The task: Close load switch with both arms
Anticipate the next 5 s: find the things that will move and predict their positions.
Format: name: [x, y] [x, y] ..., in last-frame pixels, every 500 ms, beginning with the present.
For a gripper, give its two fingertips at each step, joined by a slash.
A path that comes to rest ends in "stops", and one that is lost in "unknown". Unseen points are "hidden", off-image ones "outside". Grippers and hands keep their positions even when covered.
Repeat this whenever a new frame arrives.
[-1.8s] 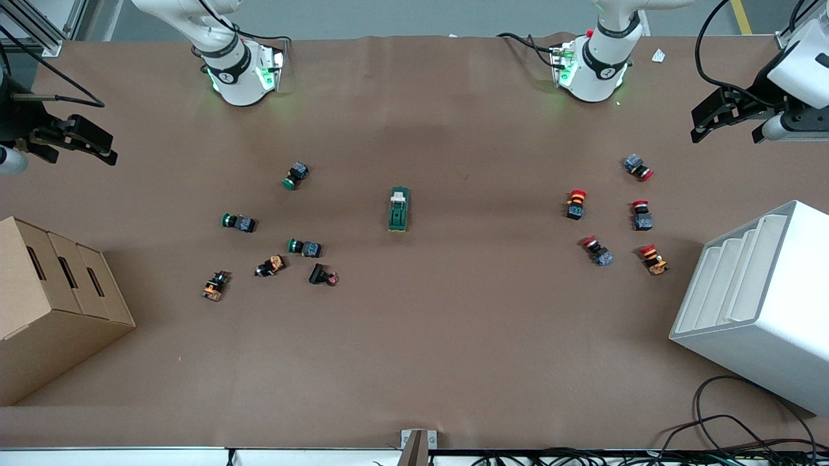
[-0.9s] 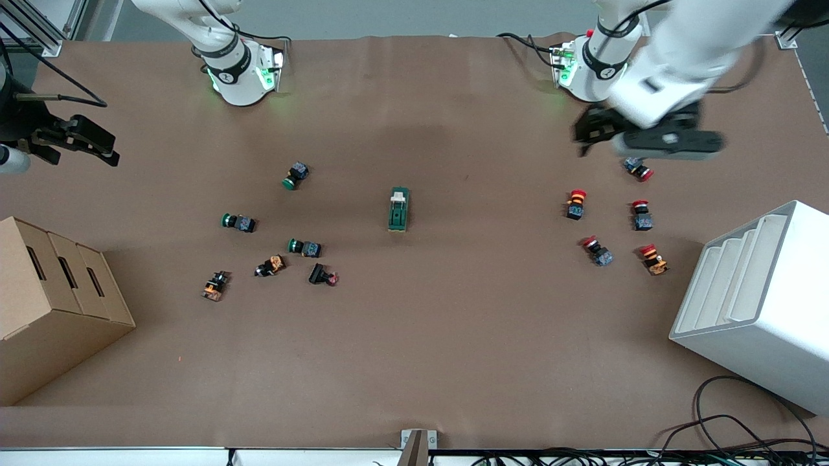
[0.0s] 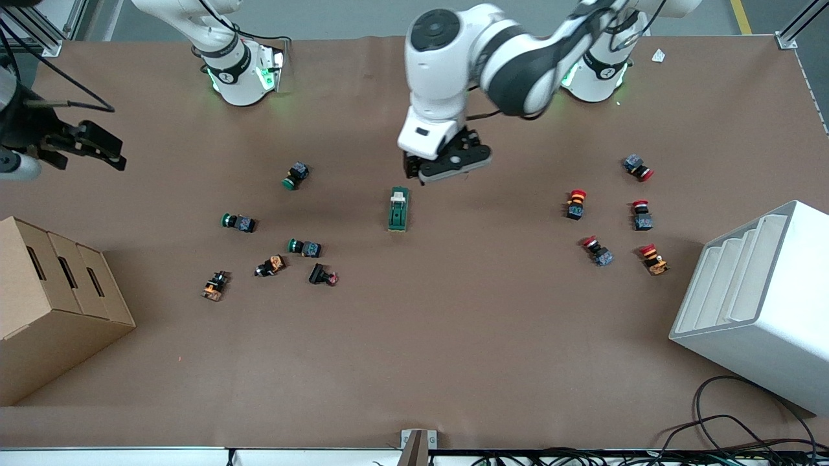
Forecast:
robot's left gripper: [422, 182]/[462, 170] [386, 184]/[420, 171] [381, 179]/[412, 172] [389, 188]/[420, 187] [386, 196]/[417, 196] stops
robot's right gripper: [68, 165]/[122, 166] [111, 201]/[160, 202] [215, 186]/[253, 204] [296, 187]/[325, 212] [352, 196]/[375, 221] [376, 199]/[398, 223] [383, 197]/[405, 220] [391, 191]/[413, 213] [393, 194]/[414, 216] [393, 198]/[414, 220] [393, 200]/[414, 224]

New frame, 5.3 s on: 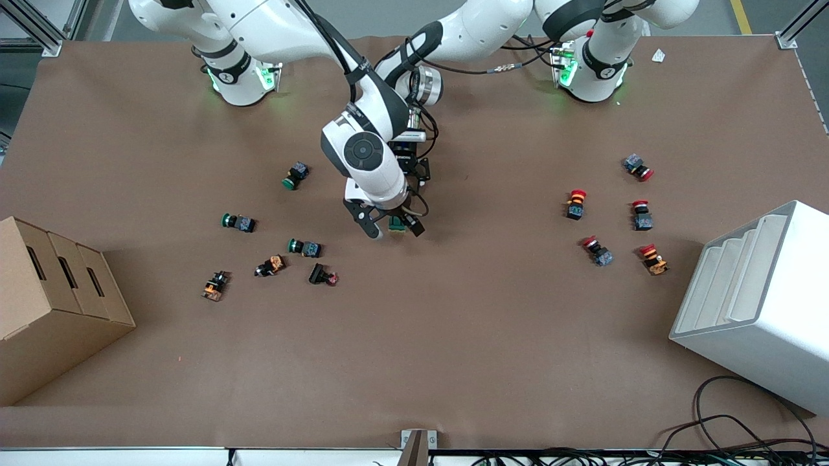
robot's left gripper: [385, 195]/[416, 196] [385, 195]/[416, 196] [385, 195]/[416, 197] [385, 196]/[417, 197] [386, 197]/[417, 198] [389, 202]/[420, 202] [375, 198]/[408, 193] [394, 231]/[430, 217] [455, 273]/[492, 253] [549, 280]/[597, 259] [619, 255]/[670, 235]
robot's right gripper: [396, 206]/[416, 230] [398, 209]/[418, 233] [395, 222]/[413, 247] [395, 228]/[413, 253] [378, 247]/[399, 271] [270, 267]/[303, 283] [119, 255]/[166, 254] [52, 220]/[103, 221] [54, 217]/[106, 217] [62, 207]/[113, 206] [52, 184]/[105, 184]

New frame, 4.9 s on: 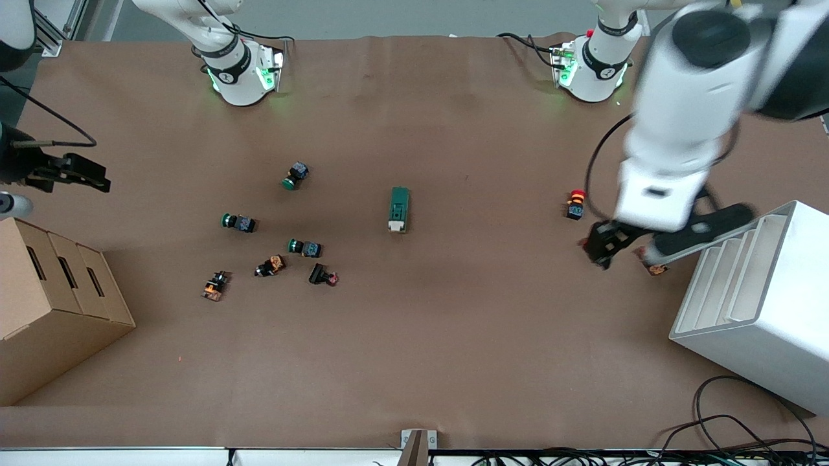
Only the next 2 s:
robot's left gripper: [604, 265]/[655, 245] [702, 184]/[752, 169] [726, 146]/[780, 136] [701, 129]/[757, 124] [702, 128]/[759, 128]
robot's right gripper: [54, 188]/[107, 188] [45, 173]/[98, 173] [25, 147]/[82, 147] [16, 140]/[75, 140] [18, 140]/[77, 140]

